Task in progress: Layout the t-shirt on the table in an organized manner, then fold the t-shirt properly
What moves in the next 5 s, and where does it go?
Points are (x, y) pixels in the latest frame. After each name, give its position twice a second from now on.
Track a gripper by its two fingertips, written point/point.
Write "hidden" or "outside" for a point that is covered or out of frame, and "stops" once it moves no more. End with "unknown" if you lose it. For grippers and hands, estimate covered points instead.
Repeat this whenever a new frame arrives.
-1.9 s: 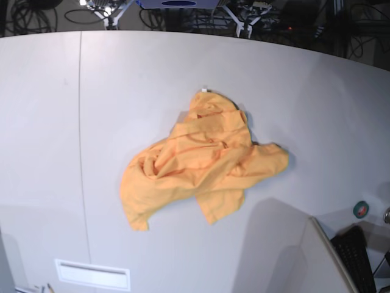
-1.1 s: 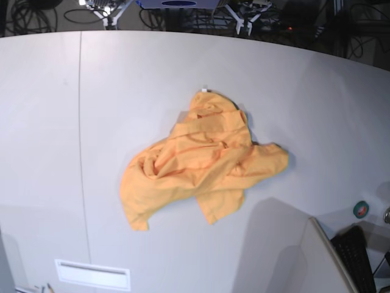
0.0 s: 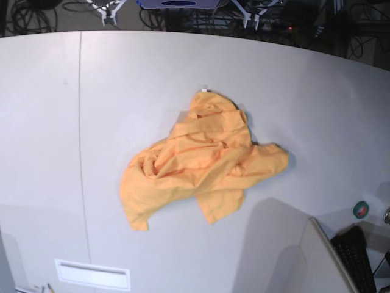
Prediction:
orange t-shirt: (198, 163) (198, 163) (198, 163) (198, 163) (198, 163) (198, 163) (198, 163) (198, 163) (199, 163) (188, 167) (176, 167)
robot's left gripper: (245, 3)/(245, 3) outside (289, 28)/(289, 28) (319, 81)/(301, 82) (348, 80)/(331, 84) (359, 73)/(343, 79) (352, 73)/(336, 78) (351, 73)/(335, 78) (321, 104)/(304, 108) (261, 130)/(260, 130) (327, 102)/(327, 102)
robot's right gripper: (116, 4)/(116, 4) outside (97, 50)/(97, 50) (177, 107)/(163, 112) (248, 110)/(225, 126) (241, 118)/(221, 134) (243, 116)/(222, 130) (234, 141)/(233, 141) (138, 205)/(137, 205) (71, 214)/(70, 214) (36, 187)/(19, 180)

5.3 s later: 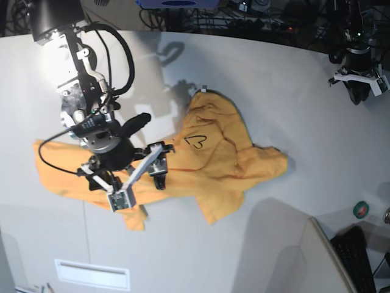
orange t-shirt: (169, 167) (169, 167) (169, 167) (169, 167) (169, 167) (168, 167) (168, 167) (168, 167) (167, 167) (164, 167) (154, 166)
robot's left gripper: (360, 98)/(356, 100) (316, 178)/(294, 186) (280, 168)/(280, 168) (288, 162)/(288, 162) (321, 156)/(301, 164) (289, 157)/(264, 164) (258, 159)/(258, 159) (298, 146)/(270, 153) (276, 161)/(248, 168) (259, 159)/(258, 159) (137, 142)/(136, 141)
robot's right gripper: (149, 194)/(116, 198) (187, 165)/(156, 173) (182, 157)/(151, 165) (179, 156)/(148, 165) (178, 155)/(147, 164) (180, 148)/(150, 157) (178, 136)/(148, 144) (167, 138)/(137, 145) (168, 132)/(138, 139) (167, 132)/(137, 139) (97, 143)/(68, 139)

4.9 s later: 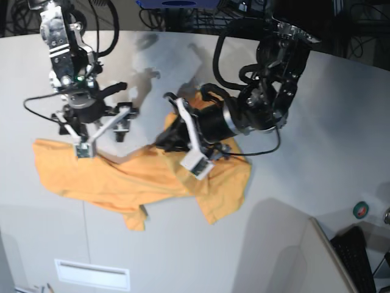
orange t-shirt: (156, 168) (149, 159) (144, 155) (146, 153) (154, 151) (154, 145) (154, 140) (151, 139) (129, 146) (118, 151) (118, 151)
robot's left gripper: (168, 146)/(167, 145) (60, 157)/(59, 156) (80, 164)/(53, 137) (175, 184)/(175, 184) (206, 143)/(206, 143) (190, 141)/(190, 141) (309, 139)/(308, 139) (318, 130)/(297, 139) (332, 133)/(311, 142) (331, 124)/(310, 133) (267, 144)/(244, 145)
robot's right gripper: (127, 144)/(97, 145) (31, 112)/(8, 102) (35, 115)/(12, 103) (102, 123)/(101, 123) (95, 140)/(95, 140) (58, 174)/(58, 174) (56, 143)/(34, 134) (68, 140)/(64, 139) (31, 200)/(30, 199) (21, 171)/outside (65, 98)/(44, 90)

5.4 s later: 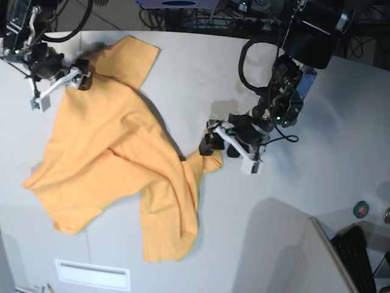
orange t-shirt: (118, 152) (118, 151) (118, 159) (122, 184) (125, 181) (128, 176) (130, 173) (130, 173) (131, 167) (134, 151) (138, 140)
robot's left gripper: (231, 152)/(207, 151) (219, 165)/(202, 165) (221, 172)/(220, 172) (267, 202)/(266, 202) (267, 186)/(266, 187) (259, 175)/(258, 175) (261, 160)/(260, 160) (263, 162)/(262, 162) (265, 150)/(264, 150) (263, 120)/(262, 120) (294, 97)/(271, 102)
robot's right gripper: (84, 92)/(63, 86) (93, 85)/(76, 81) (74, 97)/(72, 97) (31, 176)/(29, 176) (35, 168)/(33, 167) (40, 141)/(38, 140) (51, 118)/(29, 115) (78, 104)/(55, 107) (66, 91)/(65, 92) (31, 68)/(30, 69) (32, 70)/(31, 70)

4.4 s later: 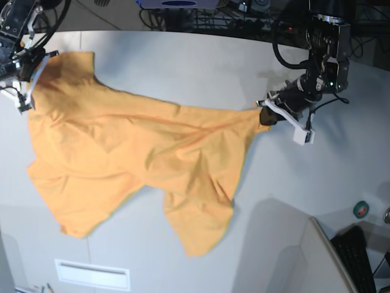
orange t-shirt: (133, 153) (138, 140) stops
robot's left gripper: (264, 124)/(263, 124) (286, 100)/(270, 103) (292, 84)/(264, 87) (228, 98)/(228, 98) (227, 108)/(227, 108) (237, 139)/(236, 139) (240, 156)/(240, 156) (282, 102)/(274, 106) (282, 92)/(266, 101) (272, 92)/(260, 98) (267, 90)/(266, 90)

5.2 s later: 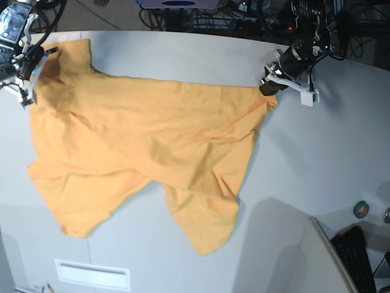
orange t-shirt: (138, 141) (139, 160) (139, 180) (120, 219) (101, 258) (110, 222) (122, 176) (123, 171) (140, 160) (139, 160) (135, 162)
robot's left gripper: (266, 89)/(265, 90) (267, 119)/(267, 120) (241, 218)/(240, 218) outside outside (250, 156)/(249, 156) (249, 116)/(248, 116) (255, 112)/(255, 112) (288, 121)/(288, 121) (289, 121)/(288, 121) (255, 112)/(254, 112)
robot's right gripper: (32, 70)/(31, 70) (26, 80)/(25, 80) (5, 177)/(4, 178) outside outside (16, 122)/(16, 122) (22, 80)/(22, 80) (23, 79)/(2, 80) (26, 120)/(20, 120) (42, 119)/(42, 119) (13, 140)/(13, 140)

